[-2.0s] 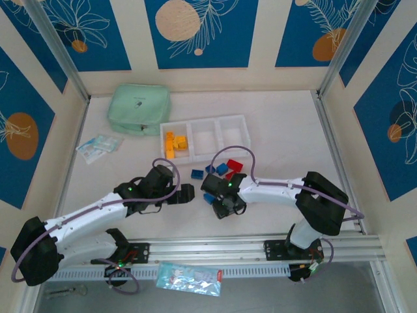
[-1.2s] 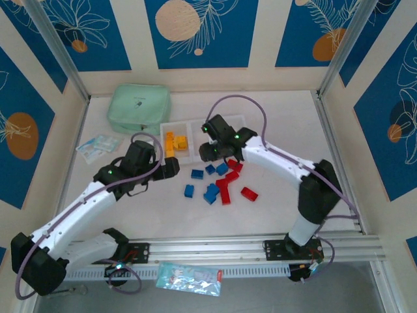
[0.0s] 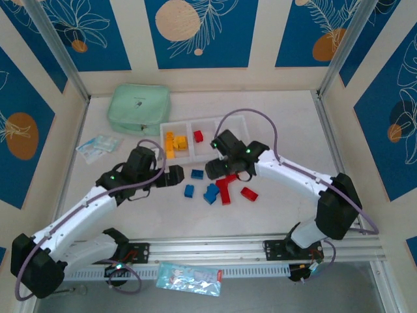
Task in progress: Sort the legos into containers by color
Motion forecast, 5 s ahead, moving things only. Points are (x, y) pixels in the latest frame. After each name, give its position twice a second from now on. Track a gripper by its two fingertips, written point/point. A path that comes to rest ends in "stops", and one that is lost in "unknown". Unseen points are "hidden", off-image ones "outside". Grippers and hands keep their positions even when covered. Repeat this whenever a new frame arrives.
red lego brick: (225, 196) hidden hidden hidden hidden (207, 145) stops
robot's left gripper: (160, 177)/(181, 173) (166, 192)/(187, 189) (167, 190)/(187, 186) (168, 190)/(188, 186) (164, 166)/(185, 162) (158, 157)/(180, 152) (160, 159)/(181, 155) (177, 180)/(198, 179) stops
robot's right gripper: (213, 171)/(229, 164) (223, 202)/(239, 197) (220, 199)/(231, 196) (224, 196)/(231, 194) (219, 164)/(225, 163) (203, 140)/(213, 138) (215, 148)/(229, 144) (241, 181)/(259, 181) (240, 189)/(258, 190) (236, 198)/(254, 198) (239, 199)/(251, 198)

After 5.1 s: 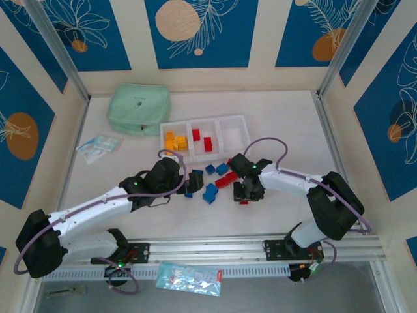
red lego brick: (243, 196) hidden hidden hidden (204, 141) stops
robot's left gripper: (180, 182)/(200, 180) (175, 181)/(197, 179) (160, 173)/(182, 169) (159, 172)/(181, 168) (168, 175)/(189, 172) (178, 179)/(199, 177) (179, 178)/(200, 176) (178, 179)/(199, 176) (178, 179)/(199, 176) (177, 179)/(198, 177) (172, 177)/(193, 174)
robot's right gripper: (240, 198)/(249, 198) (234, 186)/(240, 186) (209, 149)/(214, 148) (202, 139)/(212, 137) (229, 156)/(243, 156) (232, 169)/(251, 171) (229, 171)/(247, 173) (233, 177)/(248, 179) (237, 178)/(251, 179) (240, 178)/(247, 179) (222, 155)/(229, 154)

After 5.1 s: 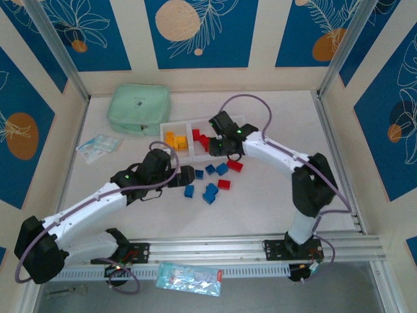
red lego brick: hidden (202, 143) (199, 152) stops
robot's left gripper: (169, 176)/(191, 173) (161, 172)/(182, 168) (163, 173)/(184, 169) (178, 178)/(198, 176) (182, 178)/(203, 176) (181, 178)/(202, 176) (180, 178)/(201, 176) (178, 177)/(199, 176) (166, 169)/(188, 166) (158, 168)/(179, 163) (160, 169)/(181, 164)
robot's right gripper: (215, 149)/(222, 149) (201, 139)/(211, 137) (214, 137)/(227, 136) (237, 171)/(254, 172) (231, 172)/(250, 174) (230, 165)/(246, 165) (231, 168)/(239, 167) (235, 171)/(241, 170) (217, 150)/(223, 149) (200, 139)/(207, 138) (205, 137)/(217, 135)

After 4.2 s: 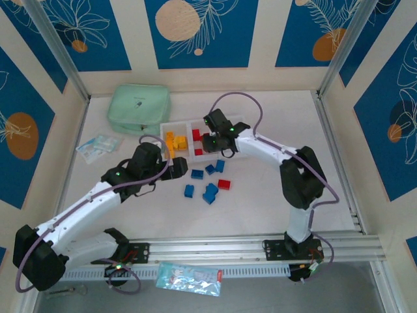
robot's left gripper: (162, 168)/(183, 164) (158, 168)/(179, 163) (163, 169)/(183, 165) (177, 179)/(197, 176) (178, 178)/(199, 175) (176, 177)/(196, 174) (174, 178)/(195, 175) (173, 177)/(195, 174) (161, 175)/(182, 171) (155, 175)/(177, 170) (157, 174)/(178, 169)
robot's right gripper: (209, 145)/(214, 144) (198, 138)/(208, 137) (214, 144)/(227, 143) (226, 178)/(241, 176) (223, 192)/(238, 187) (223, 184)/(238, 180) (224, 179)/(231, 177) (224, 173)/(230, 172) (206, 146)/(212, 145) (200, 128)/(208, 126) (204, 135)/(216, 132)

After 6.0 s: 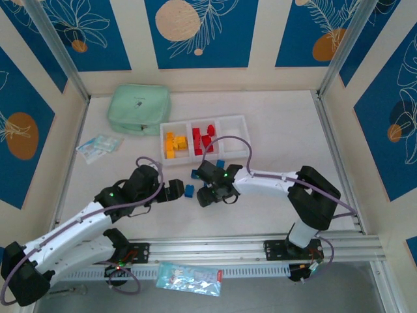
blue lego brick: (209, 185) hidden hidden hidden (209, 185) (209, 185) (209, 185) (209, 185) (209, 185) (211, 185) (217, 175)
robot's left gripper: (161, 191)/(181, 187) (159, 191)/(180, 187) (159, 191)/(180, 187) (172, 175)/(193, 174) (180, 161)/(202, 160) (179, 158)/(200, 155) (176, 156)/(197, 154) (164, 173)/(185, 171) (161, 176)/(182, 174) (161, 176)/(182, 174) (165, 176)/(185, 174)
robot's right gripper: (205, 199)/(220, 193) (205, 197)/(214, 193) (207, 192)/(213, 189) (232, 161)/(239, 161) (234, 132)/(240, 132) (226, 129)/(236, 129) (226, 138)/(238, 137) (208, 176)/(225, 173) (204, 182)/(220, 180) (207, 181)/(216, 180) (217, 167)/(225, 166)

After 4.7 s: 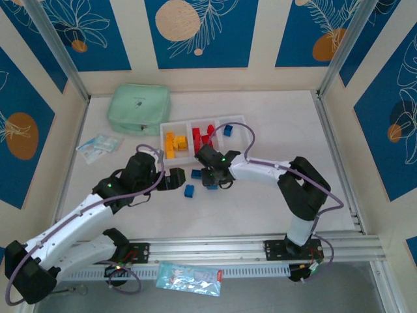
blue lego brick: (212, 185) (220, 168) (228, 152) (231, 143) hidden (229, 142) hidden hidden hidden (229, 142) (229, 142)
blue lego brick: hidden hidden hidden (220, 166) (220, 166) hidden hidden (223, 166) (227, 164) hidden (235, 130)
robot's left gripper: (161, 177)/(182, 174) (169, 172)/(189, 170) (176, 164)/(196, 161) (176, 162)/(196, 159) (169, 167)/(190, 164) (161, 176)/(182, 173) (161, 176)/(181, 173) (162, 177)/(182, 174) (163, 177)/(184, 173) (170, 171)/(191, 168) (175, 164)/(195, 161)
robot's right gripper: (209, 180)/(217, 178) (229, 156)/(237, 156) (230, 138)/(238, 138) (227, 136)/(240, 135) (220, 158)/(235, 157) (210, 169)/(227, 167) (217, 164)/(232, 164) (221, 164)/(229, 164) (225, 163)/(232, 163) (235, 142)/(241, 143) (234, 126)/(240, 126)

